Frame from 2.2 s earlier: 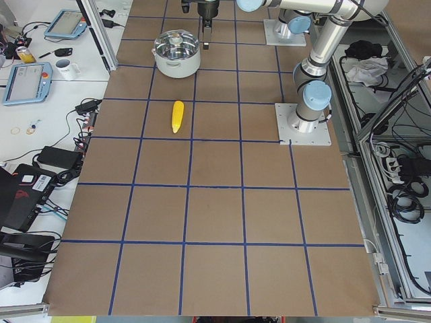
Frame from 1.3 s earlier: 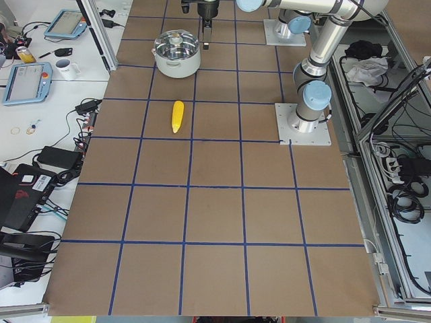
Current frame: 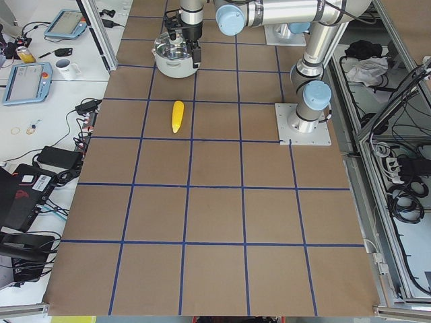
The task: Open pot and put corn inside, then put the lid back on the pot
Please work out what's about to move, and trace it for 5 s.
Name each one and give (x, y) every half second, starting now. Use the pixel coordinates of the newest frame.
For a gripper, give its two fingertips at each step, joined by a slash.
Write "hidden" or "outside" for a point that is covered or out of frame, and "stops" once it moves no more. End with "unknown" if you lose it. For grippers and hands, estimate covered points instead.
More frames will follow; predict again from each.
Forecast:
glass pot lid: (176, 44) (176, 44) (176, 44) (176, 44) (176, 44) (176, 43) (177, 36) (180, 25) (198, 2) hidden hidden
robot's left gripper: (195, 68)/(189, 54) (193, 77)/(181, 65) (189, 89)/(173, 80) (191, 97)/(171, 95) (191, 106)/(172, 107) (194, 113)/(176, 116) (190, 112)/(172, 114) (186, 113)/(169, 113) (186, 111)/(169, 111) (187, 111)/(171, 111) (186, 111)/(174, 112)
robot's right gripper: outside outside (177, 21)/(180, 11) (170, 38)/(174, 29) (171, 41)/(174, 33) (173, 43)/(175, 36) (173, 41)/(174, 36) (176, 23)/(177, 17) outside outside outside

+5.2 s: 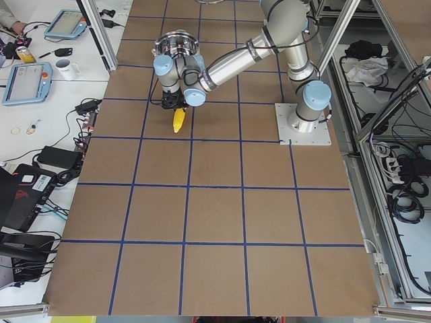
yellow corn cob: (179, 118) (179, 98) (177, 76) (174, 50) (171, 40) (169, 40) (169, 42) (170, 43) (174, 48) (177, 52) (177, 52)
robot's left gripper: (184, 111)/(176, 112) (185, 97)/(180, 98) (177, 63)/(170, 63) (176, 39)/(170, 38) (175, 34)/(169, 34) (172, 35)/(166, 35) (172, 37)/(167, 37) (173, 38)/(168, 38) (178, 35)/(166, 36) (182, 27)/(167, 27) (186, 27)/(170, 25)

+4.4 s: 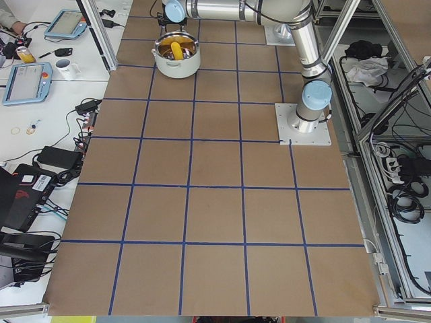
glass pot lid: hidden hidden hidden (176, 28) (176, 34) (175, 39) (176, 41) stops
robot's left gripper: (180, 30)/(167, 31) (187, 23)/(172, 21) (188, 36)/(169, 33) (196, 43)/(177, 35) (195, 44)/(183, 32) (192, 46)/(188, 33) (192, 50)/(192, 36) (193, 48)/(193, 34) stops
robot's right gripper: outside outside outside (174, 24)/(175, 19) (172, 32)/(173, 27) (173, 35)/(174, 30) (173, 38)/(175, 33) (173, 40)/(175, 34) stops

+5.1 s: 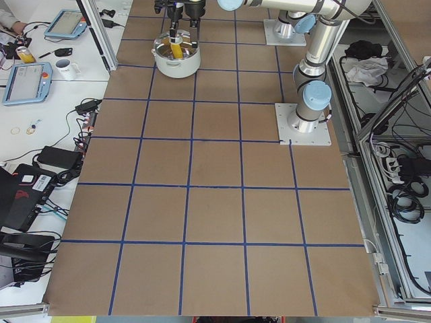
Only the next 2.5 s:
robot's right gripper: (173, 42)/(174, 37) (172, 39)/(175, 30) (183, 10)/(184, 0) outside outside outside

